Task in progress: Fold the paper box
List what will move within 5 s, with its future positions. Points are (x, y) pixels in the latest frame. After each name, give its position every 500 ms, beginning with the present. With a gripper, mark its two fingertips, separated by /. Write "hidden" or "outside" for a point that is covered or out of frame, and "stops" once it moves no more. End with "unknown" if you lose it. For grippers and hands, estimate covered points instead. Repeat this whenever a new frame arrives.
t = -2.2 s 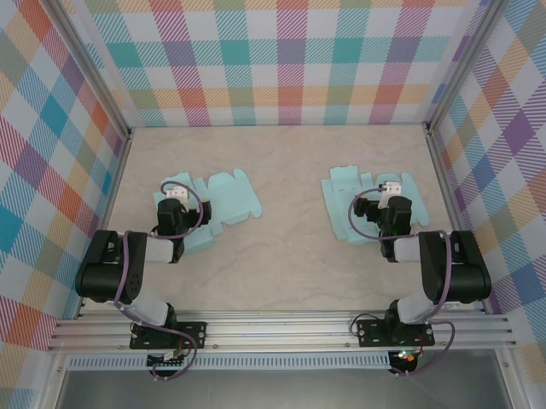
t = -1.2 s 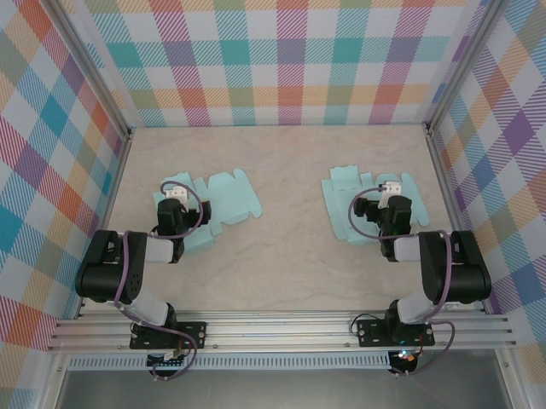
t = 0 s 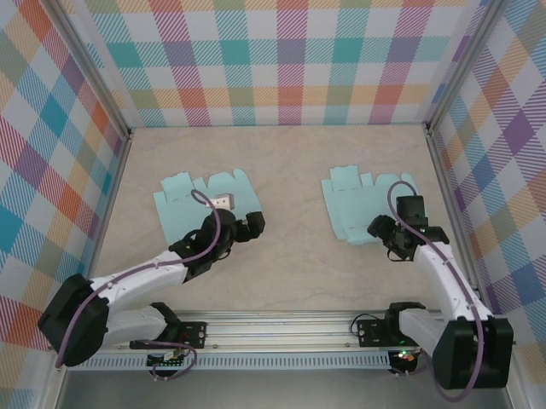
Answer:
light blue paper box: (373, 204) (373, 204) (341, 204) (310, 204) (311, 204) (313, 203) (318, 200) (324, 195) (329, 191) (327, 185) (318, 178)
robot's left gripper: (230, 219)/(258, 215) (239, 217)/(266, 213) (242, 217)/(269, 213) (247, 224)/(269, 218) (262, 224)/(281, 220) (265, 219)/(280, 214) (271, 209)/(281, 206) (274, 197)/(284, 192) (282, 189)/(282, 189) (290, 173)/(290, 173) (291, 150)/(291, 150)
robot's right gripper: (375, 229)/(393, 243) (372, 236)/(384, 245) (351, 230)/(354, 233) (334, 228)/(339, 234) (337, 223)/(349, 235) (341, 223)/(356, 236) (340, 222)/(356, 235) (341, 222)/(356, 235) (340, 222)/(357, 235) (339, 204)/(360, 212) (341, 173)/(363, 169)

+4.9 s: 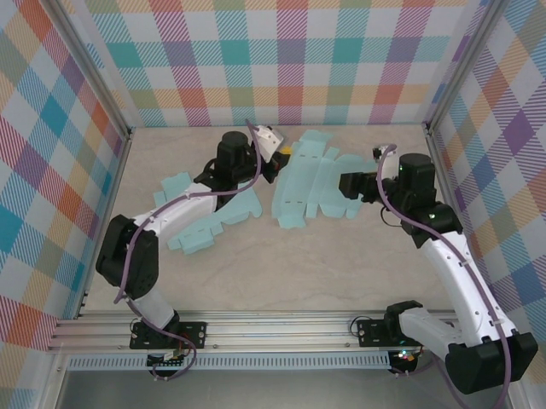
light blue paper box: (321, 180) (307, 170) (310, 179) (308, 184) (304, 188) (300, 191) (296, 190) (303, 187) (317, 181) (317, 197) (319, 206)
robot's left gripper: (290, 151)/(290, 151) (292, 144)/(292, 144) (295, 147)/(295, 147) (295, 149)/(295, 150) (272, 129)/(275, 145) (258, 138)/(262, 153) (264, 143)/(265, 158) (267, 155)/(267, 155) (281, 159)/(281, 159) (294, 163)/(294, 163) (299, 184)/(299, 184)
robot's right gripper: (341, 177)/(364, 175) (340, 171)/(364, 159) (328, 175)/(350, 159) (326, 165)/(331, 160) (323, 170)/(324, 169) (319, 176)/(320, 176) (316, 175)/(317, 174) (318, 175)/(319, 174) (340, 189)/(362, 184) (368, 179)/(399, 187) (361, 173)/(382, 184)

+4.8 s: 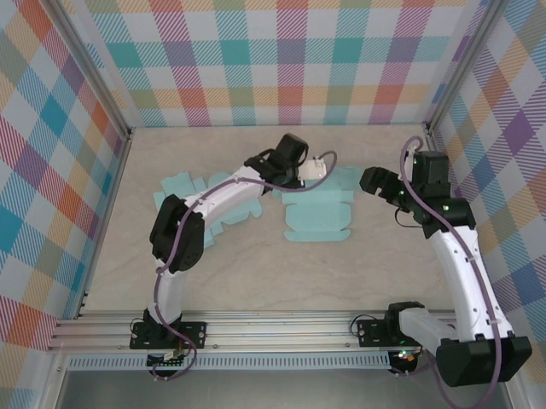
light blue paper box: (317, 200) (321, 214) (324, 212) (324, 210) (321, 214) (319, 215) (318, 216) (316, 219) (316, 218) (316, 217) (318, 212)
robot's left gripper: (299, 170)/(299, 170) (303, 182)/(303, 182) (309, 178)/(309, 178) (308, 179)/(308, 179) (306, 182)/(306, 182) (303, 183)/(303, 183) (303, 183)/(303, 183) (302, 185)/(302, 185) (303, 183)/(303, 184) (303, 183)/(303, 183) (306, 179)/(306, 179)
robot's right gripper: (366, 177)/(391, 187) (353, 172)/(369, 182) (347, 168)/(360, 178) (338, 173)/(348, 180) (336, 180)/(341, 184) (343, 187)/(353, 195) (353, 213)/(365, 222) (347, 209)/(359, 217) (341, 205)/(348, 210) (334, 202)/(337, 204) (335, 200)/(339, 204)

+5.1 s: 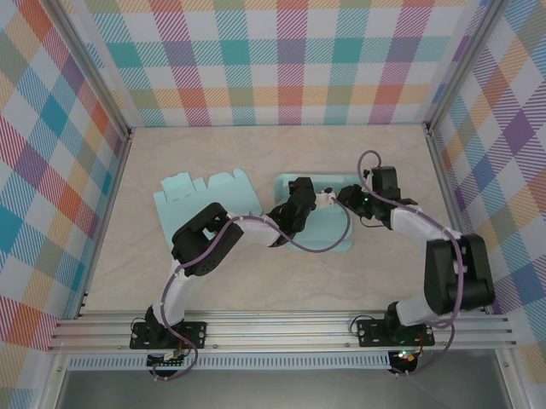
light blue paper box: (318, 210) (325, 205) (327, 203) (329, 201) (327, 200) (322, 200) stops
robot's left gripper: (307, 178)/(307, 178) (315, 175)/(315, 175) stops
robot's right gripper: (339, 197)/(345, 201) (379, 190)/(387, 196) (392, 186)/(398, 193) (384, 186)/(390, 192) (365, 186)/(369, 193) (358, 189)/(363, 195) (349, 198)/(356, 204) (346, 196)/(355, 202) (345, 191)/(354, 195) (345, 186)/(354, 189) (346, 185)/(352, 187)

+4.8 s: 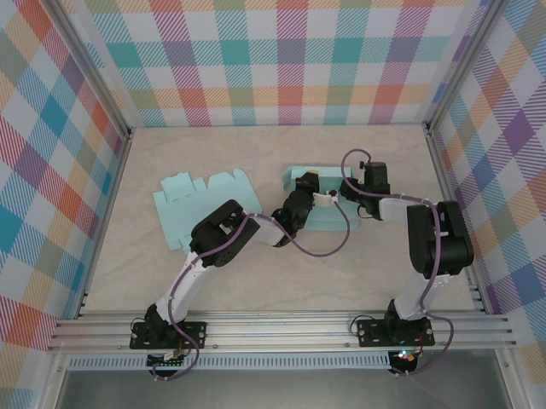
light blue paper box: (321, 197) (322, 194) (323, 194) (329, 204) (334, 213) (335, 215) stops
robot's left gripper: (316, 173)/(316, 173) (317, 172)/(317, 173) (306, 159)/(313, 170) (261, 152)/(293, 165) (256, 162)/(284, 165) (281, 183)/(309, 190) (281, 184)/(309, 190) (295, 183)/(322, 189) (265, 204)/(290, 204) (281, 217)/(297, 216) (266, 188)/(280, 189)
robot's right gripper: (345, 185)/(353, 187) (348, 186)/(349, 186) (348, 185)/(348, 185) (353, 184)/(354, 185) (360, 202)/(361, 202) (362, 205)/(363, 205) stops

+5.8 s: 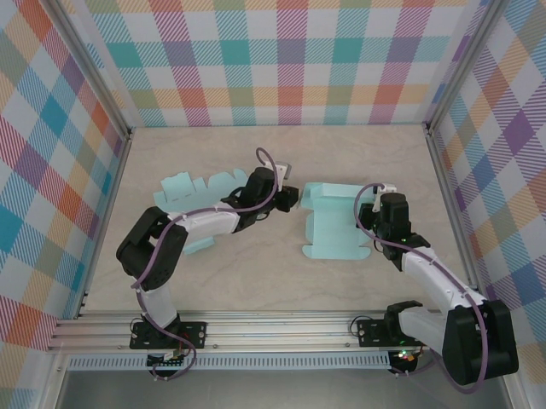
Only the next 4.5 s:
robot's left gripper: (289, 189)/(295, 191) (296, 196)/(300, 197) (303, 191)/(306, 191) (287, 201)/(299, 199) (286, 220)/(307, 223) (300, 206)/(321, 208) (307, 202)/(324, 204) (316, 200)/(324, 202) (289, 209)/(303, 218) (263, 183)/(276, 192)

